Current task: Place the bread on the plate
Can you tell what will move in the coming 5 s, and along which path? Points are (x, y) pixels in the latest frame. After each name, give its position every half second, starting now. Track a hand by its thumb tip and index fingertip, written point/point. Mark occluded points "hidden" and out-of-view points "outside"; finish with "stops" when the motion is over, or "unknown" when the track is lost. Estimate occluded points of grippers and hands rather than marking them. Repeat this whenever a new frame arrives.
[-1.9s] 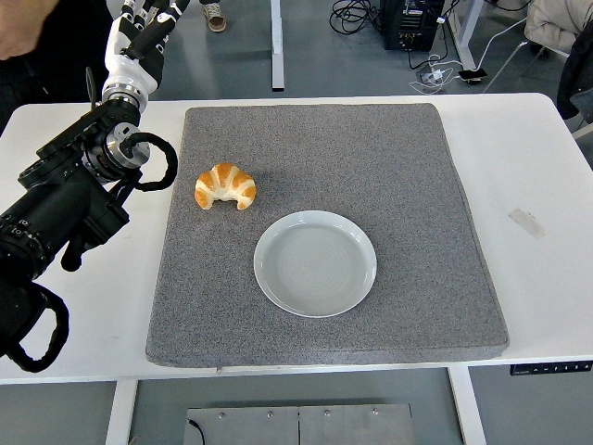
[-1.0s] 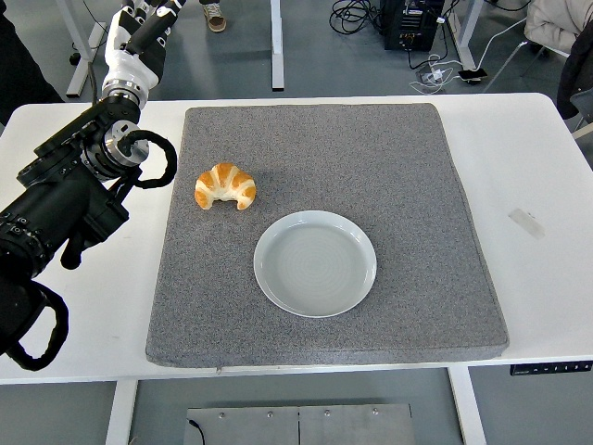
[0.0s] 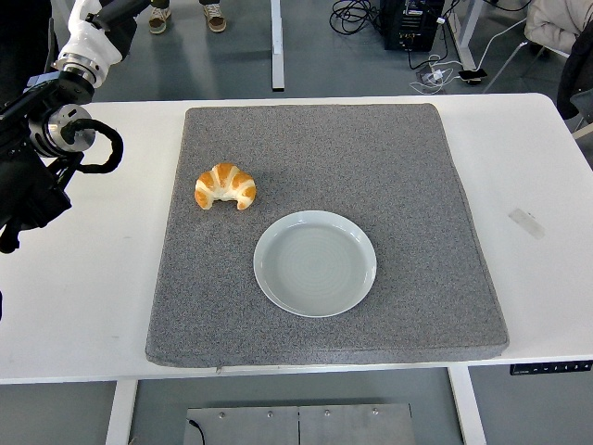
white and black robot hand: outside (226, 29)/(210, 0) (248, 73)/(230, 4) (241, 146)/(250, 56) (220, 177)/(243, 95) (217, 192)/(242, 114) (226, 201)/(253, 126) (236, 204)/(261, 134) (235, 204)/(258, 137) (235, 204)/(256, 164) (235, 203)/(255, 177)

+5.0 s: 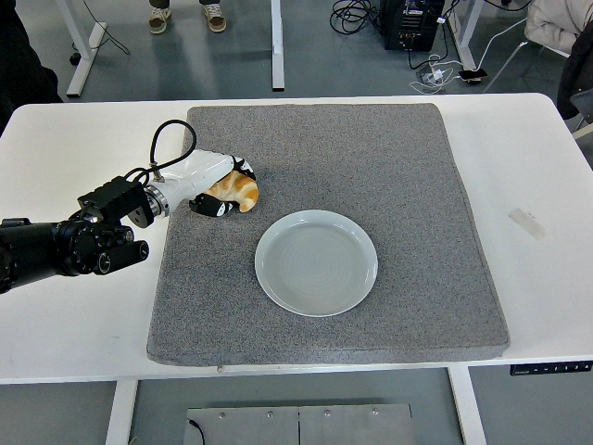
croissant: (230, 188) (225, 135) (210, 76) (218, 37) (242, 33) (294, 62) (342, 87) (369, 130) (359, 183) (334, 231) (318, 257)
white and black robot hand: (235, 205)/(255, 179) (232, 152)/(252, 125) (220, 93)/(239, 64) (229, 57)/(249, 24) (253, 53)/(276, 19) (304, 82)/(330, 50) (350, 108)/(381, 78) (374, 150)/(410, 124) (361, 199)/(399, 179) (335, 245)/(370, 229) (317, 270)/(351, 255)

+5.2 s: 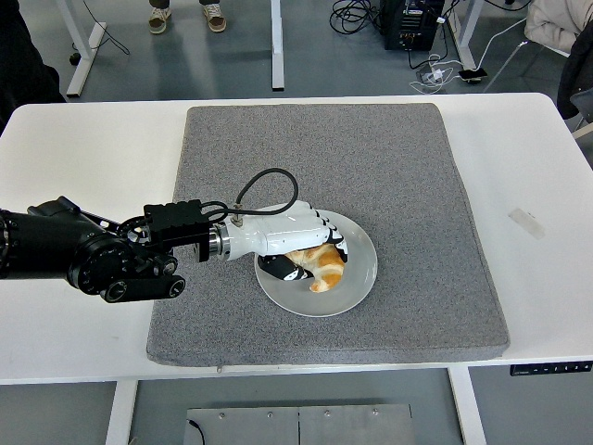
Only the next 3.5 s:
white and black robot hand: (312, 275)/(346, 261) (310, 272)/(342, 258) (312, 270)/(347, 251) (316, 266)/(370, 228) (313, 238)/(370, 184) (302, 156)/(326, 74) (266, 86)/(249, 2) (248, 65)/(211, 0)

